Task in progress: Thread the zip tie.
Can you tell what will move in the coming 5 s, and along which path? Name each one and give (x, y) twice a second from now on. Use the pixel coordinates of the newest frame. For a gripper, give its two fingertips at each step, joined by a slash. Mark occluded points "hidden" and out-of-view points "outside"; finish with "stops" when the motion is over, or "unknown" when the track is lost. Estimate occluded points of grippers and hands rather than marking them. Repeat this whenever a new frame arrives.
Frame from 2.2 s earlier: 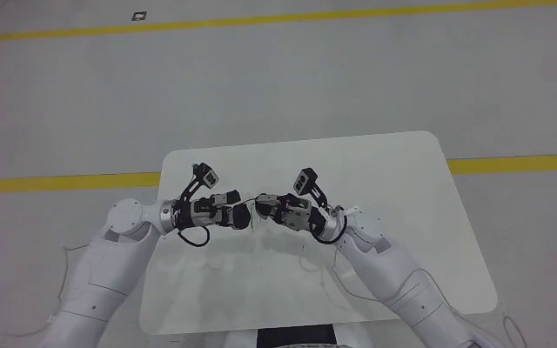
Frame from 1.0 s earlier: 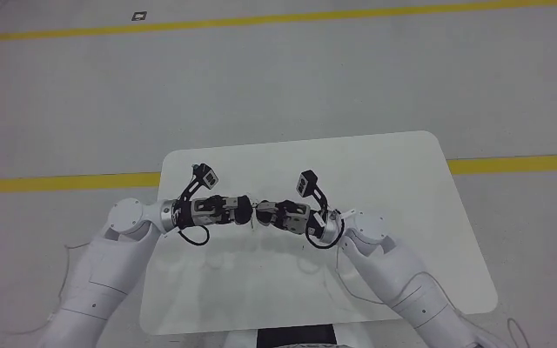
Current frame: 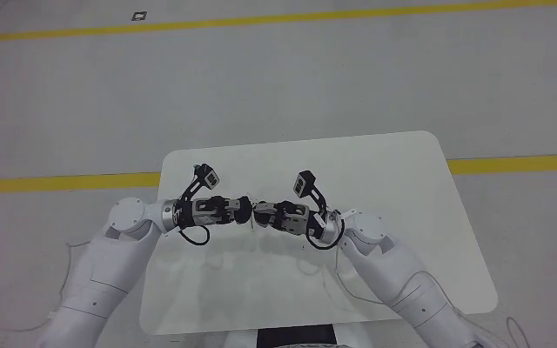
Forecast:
black zip tie: (241, 206) (241, 206) (240, 206) (230, 200) (210, 184) (203, 171) (198, 167) (193, 163) stops
robot's left gripper: (252, 208)/(250, 204) (251, 207)/(251, 207) (247, 204)/(247, 204) (249, 203)/(249, 203) (216, 181)/(215, 181) (212, 166)/(212, 166) (201, 156)/(201, 156) stops
robot's right gripper: (253, 208)/(253, 208) (251, 209)/(251, 210) (268, 188)/(261, 210) (281, 179)/(269, 214) (281, 179)/(269, 214) (281, 179)/(269, 214) (281, 179)/(269, 214) (255, 187)/(260, 217) (234, 195)/(262, 213) (222, 200)/(257, 212) (215, 193)/(252, 205)

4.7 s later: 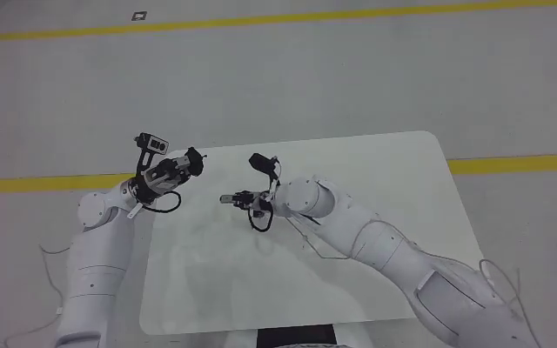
black zip tie: (192, 163) (192, 163) (192, 163) (192, 163) (192, 163) (189, 163) (180, 163) (171, 163) (166, 163) stops
robot's left gripper: (201, 156)/(201, 156) (201, 156)/(201, 156) (201, 156)/(201, 156) (201, 156)/(201, 156) (201, 156)/(201, 156) (201, 156)/(201, 156) (197, 152)/(197, 152) (176, 157)/(175, 157) stops

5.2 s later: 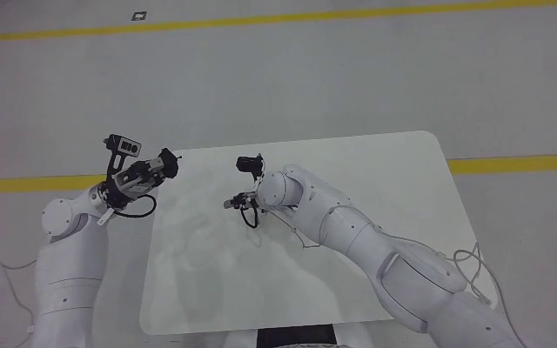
black zip tie: (252, 215) (251, 215) (250, 215) (247, 215) (245, 214) (243, 212) (241, 210) (239, 206) (238, 201) (244, 200) (245, 199)
robot's right gripper: (222, 205)/(264, 204) (230, 205)/(261, 203) (244, 205)/(258, 204) (250, 206)/(257, 205) (255, 206)/(258, 205) (256, 207)/(258, 206) (256, 208)/(259, 207) (255, 206)/(256, 206) (249, 202)/(250, 202) stops

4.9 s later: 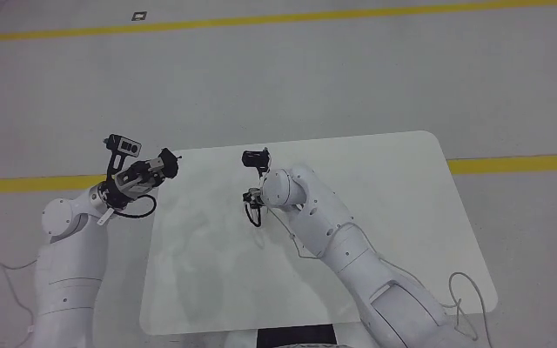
black zip tie: (166, 163) (166, 163) (168, 164) (183, 172) (195, 173) (206, 177) stops
black zip tie: (245, 201) (244, 194) (237, 185) (232, 168) (225, 159) (221, 152) stops
robot's left gripper: (176, 157)/(175, 157) (176, 157)/(175, 157) (176, 157)/(175, 157) (194, 168)/(194, 168) (202, 166)/(202, 166) (215, 172)/(215, 172) stops
robot's right gripper: (249, 200)/(249, 200) (243, 189)/(244, 189) (236, 181)/(237, 181) (232, 160)/(232, 161) (226, 154)/(226, 154) (222, 147)/(223, 147) stops

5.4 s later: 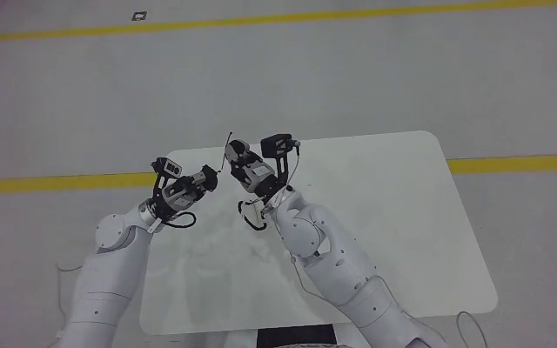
black zip tie: (225, 152) (224, 153) (225, 154) (224, 154) (223, 154) (223, 154) (224, 153) (224, 154) (222, 158) (222, 162) (223, 164)
robot's right gripper: (226, 146)/(227, 145) (225, 147)/(225, 147) (226, 149)/(226, 148) (225, 147)/(225, 147) (224, 147)/(225, 147) (225, 146)/(225, 146) (225, 147)/(225, 147) (225, 148)/(225, 148) (224, 152)/(224, 152) (223, 157)/(224, 156) (224, 160)/(225, 160)

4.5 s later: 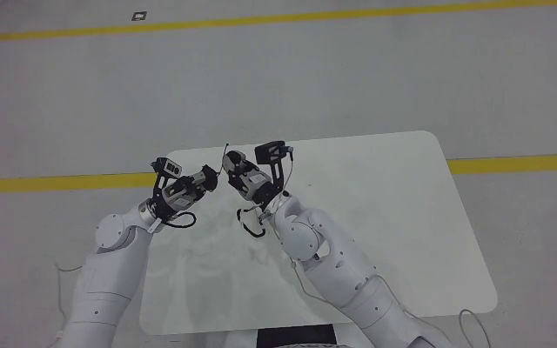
black zip tie: (206, 177) (206, 177) (206, 177) (206, 177) (204, 176) (194, 169) (195, 167) (199, 167) stops
black zip tie: (222, 162) (223, 164) (221, 165) (222, 166) (218, 164) (207, 155) (207, 154) (211, 153) stops
robot's left gripper: (215, 172)/(215, 171) (215, 172)/(215, 171) (215, 172)/(215, 171) (215, 172)/(215, 171) (215, 172)/(215, 171) (202, 163)/(201, 163) (203, 164)/(202, 163) (209, 165)/(209, 165) stops
robot's right gripper: (223, 157)/(224, 156) (224, 160)/(225, 160) (222, 161)/(222, 161) (225, 160)/(226, 160) (219, 167)/(254, 150) (220, 182)/(264, 147) (221, 186)/(265, 147) (219, 189)/(260, 148) (219, 190)/(260, 148) (217, 183)/(243, 156) (216, 179)/(232, 162)

